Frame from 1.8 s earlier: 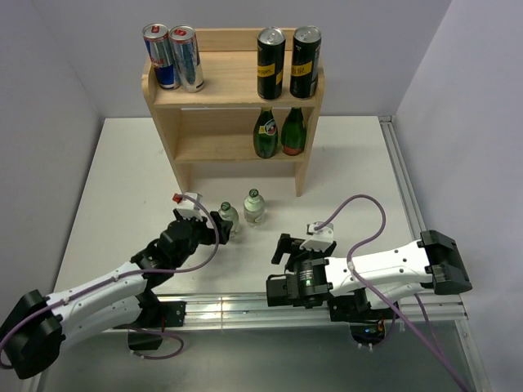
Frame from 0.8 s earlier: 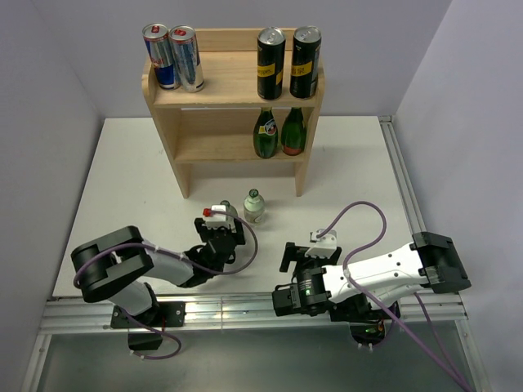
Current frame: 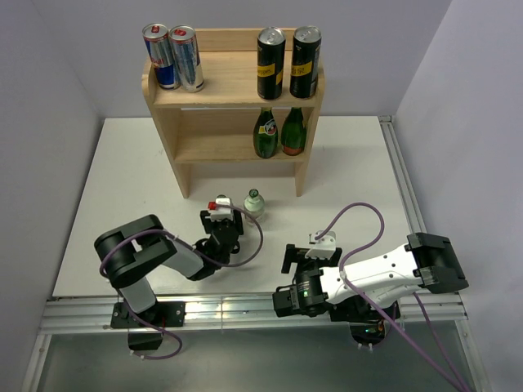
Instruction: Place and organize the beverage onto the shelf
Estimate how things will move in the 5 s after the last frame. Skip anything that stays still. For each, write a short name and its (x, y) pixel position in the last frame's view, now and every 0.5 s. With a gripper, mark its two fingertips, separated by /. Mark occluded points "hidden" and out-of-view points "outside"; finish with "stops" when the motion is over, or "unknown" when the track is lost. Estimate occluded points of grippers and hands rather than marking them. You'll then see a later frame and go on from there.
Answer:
clear glass bottle: (224, 214) (215, 194) (197, 165) (186, 144) (184, 133) (185, 127) (186, 124) (188, 123) (188, 124) (187, 135) (188, 131)
robot's left gripper: (217, 212)/(237, 212) (210, 195)/(231, 195) (183, 164)/(206, 161) (179, 147)/(202, 143) (175, 138)/(197, 133) (175, 133)/(196, 127) (176, 132)/(202, 122) (178, 132)/(206, 121) (175, 133)/(204, 122) (159, 154)/(190, 143) (181, 140)/(202, 131)
robot's right gripper: (291, 250)/(320, 252) (290, 251)/(320, 253) (288, 255)/(319, 255) (291, 255)/(321, 255) (293, 255)/(323, 255) (293, 255)/(323, 255) (294, 256)/(324, 255) (295, 257)/(325, 256) (294, 259)/(324, 257) (295, 261)/(325, 258) (301, 258)/(331, 257)

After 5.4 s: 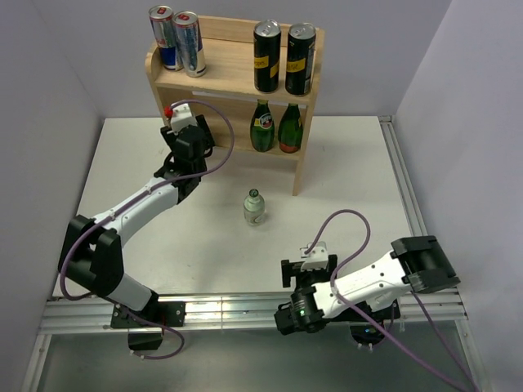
clear glass bottle: (189, 127) (192, 116) stops
clear glass bottle: (254, 207) (254, 207) (254, 207) (254, 207) (254, 207) (254, 207) (254, 207) (254, 207) (254, 207) (253, 206) (245, 196)
robot's left gripper: (180, 136)/(201, 129) (183, 129)/(204, 124) (183, 122)/(203, 116) (178, 122)/(206, 114) (176, 128)/(205, 122) (177, 130)/(207, 125) (205, 182)/(234, 185) (234, 225)/(260, 233) (241, 216)/(267, 222) (249, 207)/(269, 211) (239, 203)/(259, 207)
robot's right gripper: (290, 262)/(320, 258) (285, 263)/(316, 259) (288, 263)/(318, 259) (287, 264)/(317, 260) (286, 266)/(316, 261) (285, 268)/(315, 263) (284, 270)/(314, 264) (284, 271)/(314, 265) (288, 272)/(318, 265) stops

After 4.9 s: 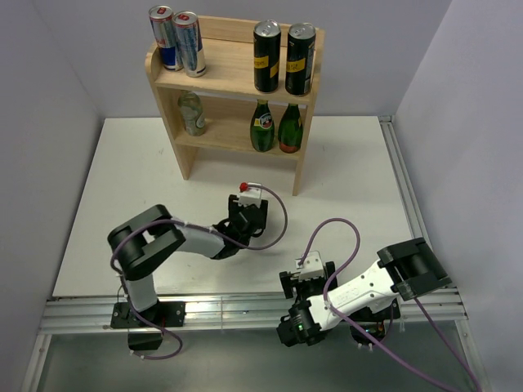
clear glass bottle: (251, 205) (221, 157) (216, 128) (220, 119) (217, 115) stops
robot's left gripper: (242, 205)/(261, 208) (214, 158)/(236, 158) (208, 134)/(231, 134) (211, 128)/(234, 129) (206, 122)/(228, 121) (205, 121)/(226, 119) (204, 119)/(227, 117) (201, 117)/(229, 113) (201, 120)/(229, 117) (201, 121)/(230, 119) (201, 122)/(230, 121)

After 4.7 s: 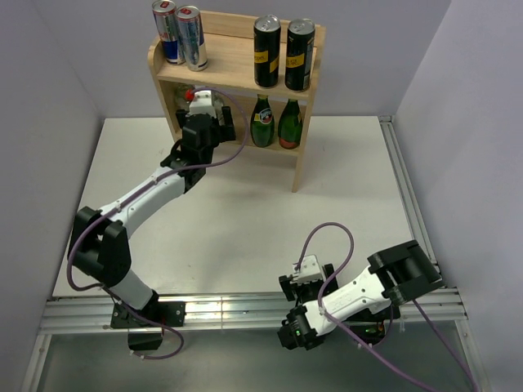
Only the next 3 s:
robot's left gripper: (200, 122)/(229, 120) (200, 130)/(230, 130) (194, 174)/(225, 175) (143, 187)/(174, 179) (125, 198)/(155, 189) (130, 200)/(162, 193) (131, 199)/(162, 192)
robot's right gripper: (293, 274)/(322, 267) (292, 276)/(321, 268) (266, 277)/(297, 269) (260, 231)/(296, 221) (265, 226)/(303, 210) stops

